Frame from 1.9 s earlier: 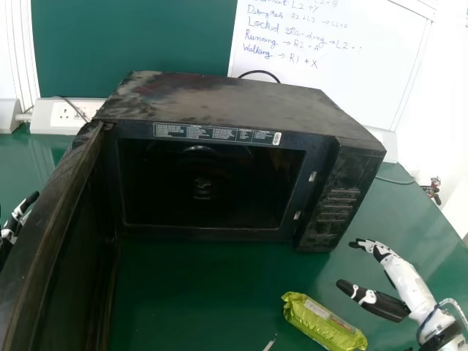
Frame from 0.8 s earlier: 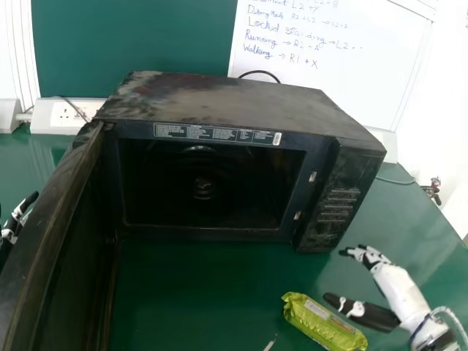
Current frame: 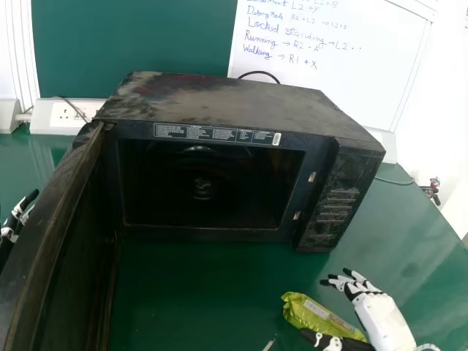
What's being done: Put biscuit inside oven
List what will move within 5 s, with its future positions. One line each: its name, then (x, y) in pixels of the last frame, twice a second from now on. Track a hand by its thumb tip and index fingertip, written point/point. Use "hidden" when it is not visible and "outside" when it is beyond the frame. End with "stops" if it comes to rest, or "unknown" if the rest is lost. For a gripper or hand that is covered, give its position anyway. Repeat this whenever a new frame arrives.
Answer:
right robot hand: (301, 331)/(320, 282) (305, 335)/(321, 290) (308, 337)/(321, 295) (310, 336)/(322, 296) (314, 333)/(327, 297) (314, 335)/(329, 298) (304, 347)/(322, 305) (303, 350)/(321, 308) (303, 350)/(322, 306) (302, 349)/(320, 306) (300, 348)/(318, 307)

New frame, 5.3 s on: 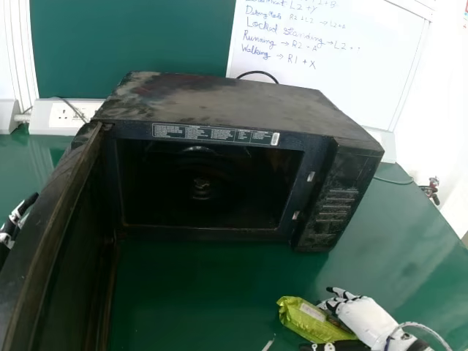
green biscuit packet: (319, 324) (319, 324) (317, 326) (316, 328) (316, 329) (318, 329) (320, 330) (321, 330) (320, 315) (314, 297) (297, 283)
right robot hand: (299, 347)/(317, 307) (299, 346)/(318, 308) (296, 347)/(317, 309) (296, 340)/(317, 310) (297, 333)/(316, 310) (302, 326)/(319, 310) (306, 324)/(322, 311) (308, 323)/(323, 310) (305, 306)/(322, 294) (298, 286)/(314, 275) (280, 272)/(296, 260)

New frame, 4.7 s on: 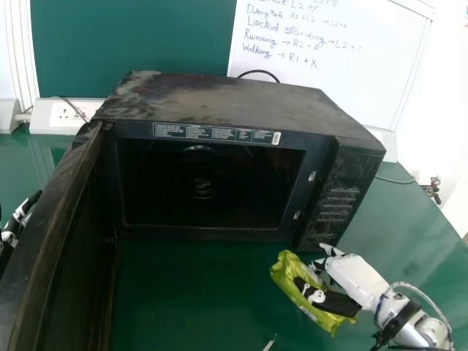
green biscuit packet: (311, 291) (287, 278) (261, 264) (239, 248) (237, 233) (236, 221) (236, 210) (235, 204) (231, 200) (227, 196) (225, 189)
left robot hand: (34, 292)/(42, 190) (35, 292)/(44, 190) (36, 293)/(45, 190) (38, 295)/(45, 192) (38, 297)/(45, 194) stops
right robot hand: (295, 280)/(310, 268) (270, 266)/(286, 255) (243, 252)/(259, 240) (221, 235)/(239, 223) (220, 218)/(238, 208) (220, 205)/(238, 197) (220, 193)/(238, 186) (218, 186)/(236, 180) (214, 182)/(232, 177) (210, 178)/(228, 173) (208, 172)/(227, 167)

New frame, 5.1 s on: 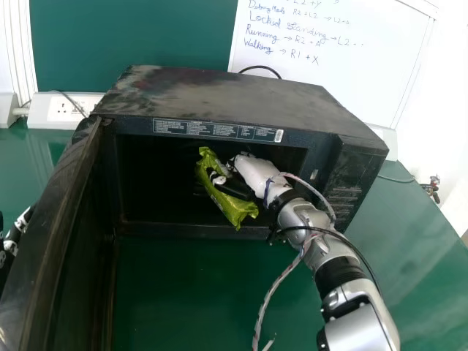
green biscuit packet: (224, 188) (218, 184) (214, 181) (206, 187) (199, 193) (194, 198) stops
right robot hand: (208, 170)/(227, 166) (202, 165)/(221, 162) (197, 162)/(216, 159) (192, 167)/(213, 161) (186, 171)/(210, 163) (182, 174)/(207, 165) (182, 173)/(207, 162) (183, 173)/(208, 160) (186, 176)/(210, 163) (190, 183)/(214, 171) (198, 189)/(220, 177)

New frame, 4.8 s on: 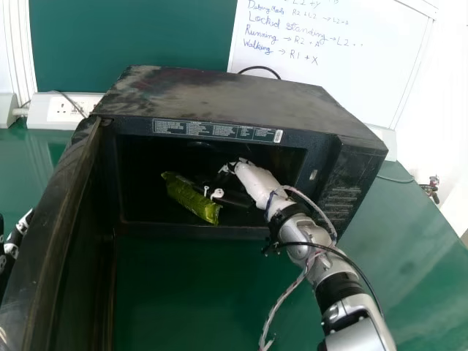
black microwave door: (66, 259) (68, 259) (69, 259) (67, 260) (67, 260) (67, 260) (67, 260) (69, 260) (76, 262) (82, 263) (110, 262)
left robot hand: (40, 303)/(45, 200) (43, 303)/(47, 199) (44, 303)/(49, 199) (42, 303)/(45, 199) (42, 302)/(46, 199) (42, 302)/(46, 199) (42, 302)/(47, 199) (46, 305)/(49, 202) (55, 309)/(55, 207) (64, 314)/(61, 212) (84, 317)/(78, 217)
right robot hand: (192, 186)/(216, 175) (207, 194)/(227, 180) (225, 202)/(241, 186) (253, 215)/(265, 195) (279, 228)/(287, 205) (307, 237)/(316, 214) (340, 243)/(350, 219) (362, 247)/(370, 225) (365, 248)/(375, 226) (369, 249)/(380, 227) (369, 248)/(381, 227)

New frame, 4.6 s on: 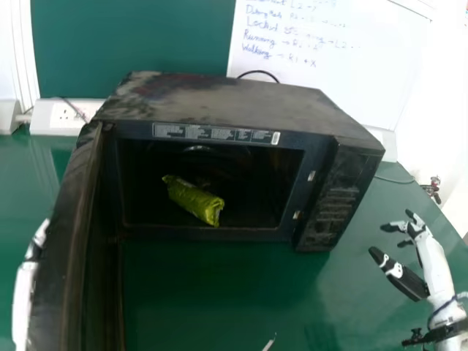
black microwave door: (83, 263) (116, 262) (149, 261) (183, 258) (188, 256) (200, 250) (209, 243) (216, 234) (217, 220) (216, 205) (214, 191)
left robot hand: (66, 314)/(62, 214) (88, 318)/(82, 218) (111, 321)/(102, 222) (136, 324)/(120, 225) (140, 324)/(127, 229) (150, 320)/(139, 230) (160, 319)/(150, 233) (168, 312)/(159, 234) (176, 303)/(169, 231) (184, 293)/(178, 227) (192, 284)/(188, 224)

